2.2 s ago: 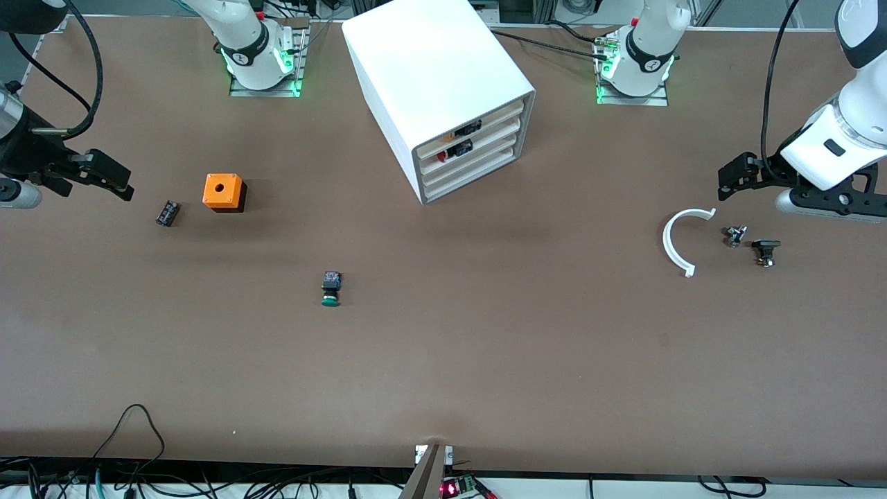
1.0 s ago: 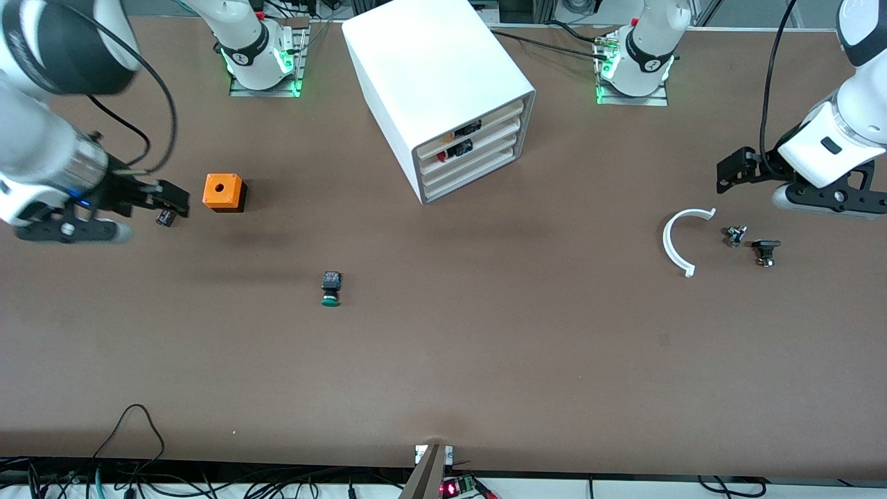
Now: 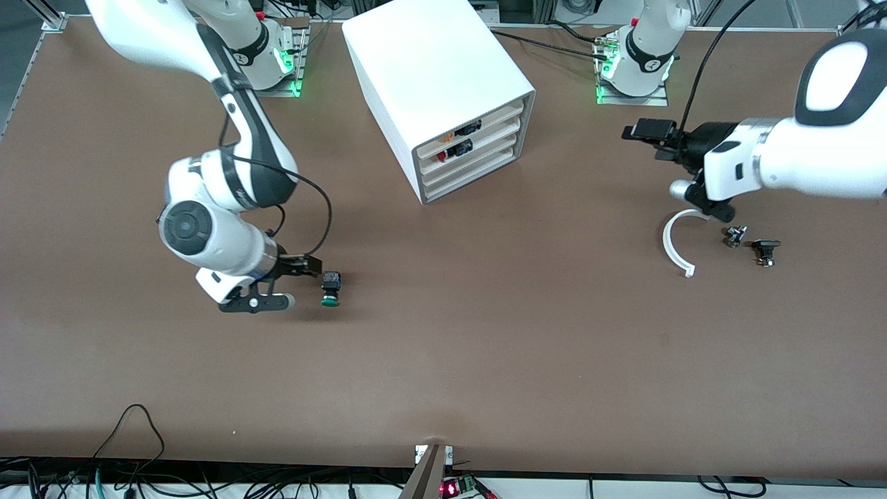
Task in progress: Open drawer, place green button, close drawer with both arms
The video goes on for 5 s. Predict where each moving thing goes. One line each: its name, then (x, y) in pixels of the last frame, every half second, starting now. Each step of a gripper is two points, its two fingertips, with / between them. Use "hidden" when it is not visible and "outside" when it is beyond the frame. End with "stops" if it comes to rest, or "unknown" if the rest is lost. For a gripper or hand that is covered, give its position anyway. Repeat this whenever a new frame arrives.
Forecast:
green button: (331, 288) (331, 288) (331, 288) (331, 288) (331, 288) (330, 291) (322, 291) (322, 290) (350, 283) (411, 255) (460, 234)
white drawer: (453, 141) (453, 141) (453, 141) (453, 141) (453, 141) (453, 141) (453, 141) (457, 146) (473, 164) (482, 177) (488, 184)
robot's left gripper: (625, 133)/(656, 152) (587, 165)/(602, 188) (545, 170)/(552, 194) (507, 166)/(510, 182) (504, 160)/(506, 172) (499, 152)/(501, 164) (489, 148)/(490, 153) (491, 155)/(492, 158) (512, 184)/(513, 187) (525, 205)/(526, 208) (528, 209)/(530, 215)
robot's right gripper: (272, 274)/(312, 273) (303, 280)/(341, 279) (310, 282)/(346, 281) (319, 282)/(340, 282) (322, 282)/(338, 282) (326, 281)/(342, 283) (319, 279)/(334, 286) (321, 276)/(334, 287) (352, 269)/(362, 283) (421, 239)/(430, 255) (468, 221)/(476, 236)

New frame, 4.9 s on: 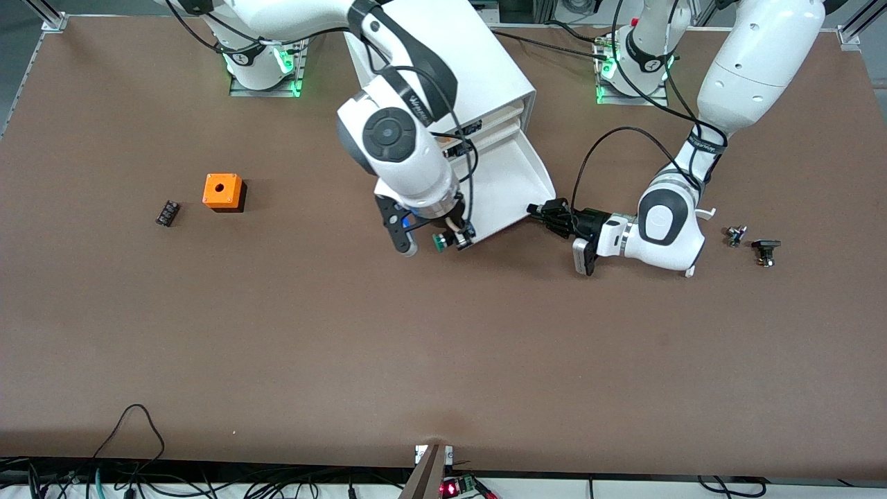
green button: (452, 237) (487, 223) (495, 222) (495, 222) (495, 222) (495, 222) (495, 222) (495, 222) (492, 216) (488, 210) (480, 197)
white drawer: (488, 183) (489, 186) (489, 186) (489, 186) (489, 186) (489, 186) (489, 186) (489, 186) (486, 181) (483, 176) (475, 165)
robot's left gripper: (527, 209)/(528, 213) (543, 208)/(548, 223) (576, 211)/(593, 225) (592, 221)/(624, 228) (624, 238)/(669, 246) (620, 272)/(665, 272) (560, 279)/(599, 268) (518, 254)/(552, 242) (509, 239)/(542, 227) (500, 226)/(533, 214) (490, 209)/(523, 199)
robot's right gripper: (460, 224)/(467, 239) (491, 212)/(499, 225) (501, 212)/(508, 225) (494, 207)/(508, 236) (430, 243)/(458, 270) (319, 265)/(358, 276) (235, 265)/(275, 270) (174, 251)/(218, 254) (133, 231)/(182, 234) (100, 213)/(154, 216) (92, 214)/(146, 218)

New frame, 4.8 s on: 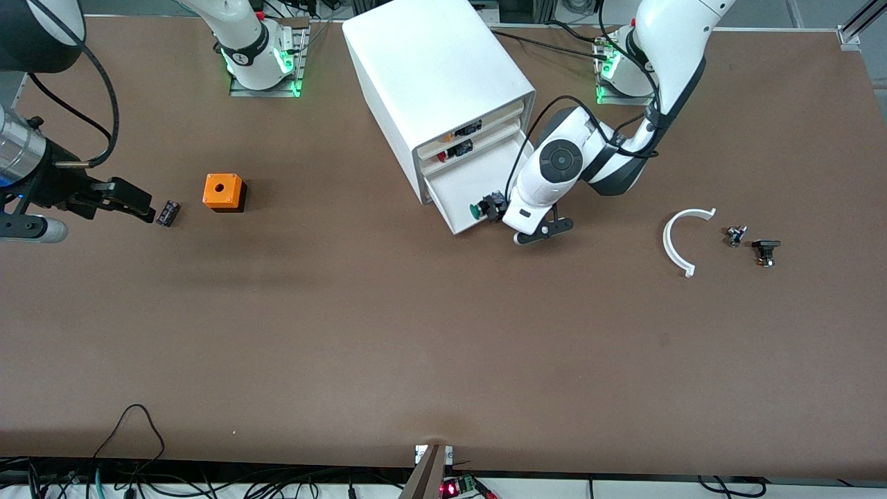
green button: (486, 207) (473, 187) (463, 175) (459, 165) stops
white drawer: (481, 173) (468, 156) (457, 145) stops
robot's left gripper: (496, 217)/(530, 207) (483, 199)/(517, 190) (474, 186)/(508, 177) (467, 173)/(500, 165) (466, 172)/(499, 163) (466, 173)/(499, 164) (492, 197)/(528, 191) (548, 215)/(592, 213) (620, 228)/(669, 233) (683, 222)/(735, 228) (718, 191)/(771, 196)
robot's right gripper: (96, 214)/(150, 217) (89, 206)/(144, 212) (89, 190)/(143, 196) (94, 190)/(148, 196) (94, 189)/(148, 195) (96, 186)/(150, 191) (92, 185)/(147, 190) (92, 184)/(147, 188) (90, 176)/(146, 178) stops

